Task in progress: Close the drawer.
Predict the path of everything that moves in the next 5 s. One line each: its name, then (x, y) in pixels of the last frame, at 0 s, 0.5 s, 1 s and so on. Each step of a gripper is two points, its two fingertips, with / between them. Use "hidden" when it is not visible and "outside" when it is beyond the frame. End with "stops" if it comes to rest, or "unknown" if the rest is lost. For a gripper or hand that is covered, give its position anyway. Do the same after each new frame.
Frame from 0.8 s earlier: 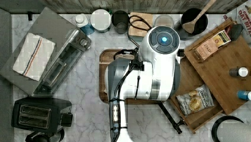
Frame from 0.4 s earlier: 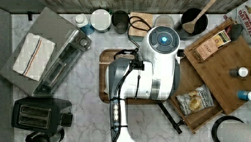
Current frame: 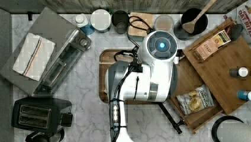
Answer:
wooden drawer with black handle: (192, 91) (192, 91) (192, 91) (192, 91) (192, 91) (192, 91) (193, 91) (194, 90) (195, 89) (198, 87) (204, 83)
small bag of potato chips: (195, 100) (195, 100) (195, 100) (195, 100) (195, 100) (195, 100) (196, 100) (197, 100) (197, 99) (200, 97) hidden
gripper: (145, 63)/(142, 60) (138, 68)/(135, 66) (127, 80)/(123, 79) (128, 84)/(125, 85) (130, 93)/(127, 94) (142, 105)/(140, 106) (160, 106)/(157, 107) (158, 109)/(155, 110) (162, 109)/(159, 111) (168, 104)/(165, 105) (171, 102)/(169, 104)

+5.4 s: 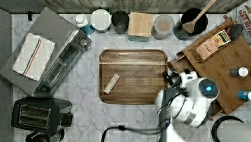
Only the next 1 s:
wooden drawer with black handle: (209, 79) (218, 71) (218, 71)
gripper: (180, 94)/(178, 97) (195, 85)/(193, 87) (195, 85)/(193, 87)

